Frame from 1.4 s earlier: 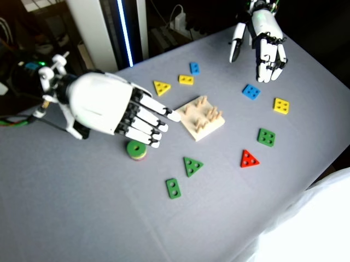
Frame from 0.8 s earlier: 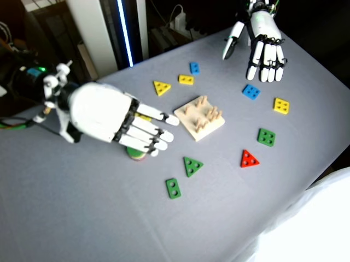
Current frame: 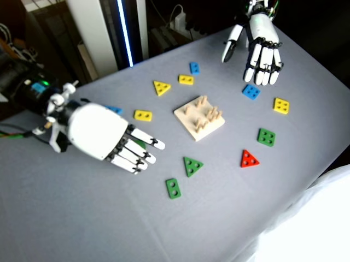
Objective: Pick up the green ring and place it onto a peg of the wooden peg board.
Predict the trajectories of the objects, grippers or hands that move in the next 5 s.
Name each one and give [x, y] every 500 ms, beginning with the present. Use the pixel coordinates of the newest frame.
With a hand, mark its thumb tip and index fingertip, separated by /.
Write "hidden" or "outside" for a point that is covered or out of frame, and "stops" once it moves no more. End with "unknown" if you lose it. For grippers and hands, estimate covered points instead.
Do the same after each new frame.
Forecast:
left robot hand: [121, 133]/[163, 146] [124, 139]/[157, 152] [128, 140]/[150, 150] [146, 123]/[168, 130] [168, 101]/[188, 103] [178, 96]/[197, 96] [183, 96]/[202, 97] [187, 97]/[205, 97] [190, 98]/[207, 98] [190, 101]/[207, 100] [188, 105]/[205, 106]

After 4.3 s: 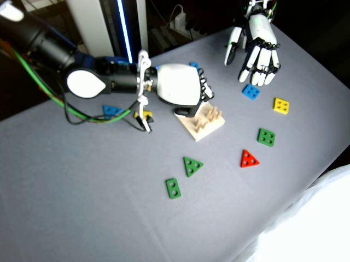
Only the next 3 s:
wooden peg board: [200, 118] [199, 119] [198, 120] [197, 121] [201, 122] [207, 124] [207, 124]
left robot hand: [190, 99]/[207, 98] [188, 103]/[206, 104] [187, 108]/[204, 109] [185, 111]/[204, 111] [186, 109]/[211, 106] [180, 97]/[219, 94] [164, 79]/[215, 81]
right robot hand: [226, 64]/[241, 81] [226, 64]/[241, 81] [226, 64]/[241, 81] [226, 64]/[241, 81] [226, 63]/[241, 81] [231, 59]/[252, 74] [242, 52]/[272, 61]

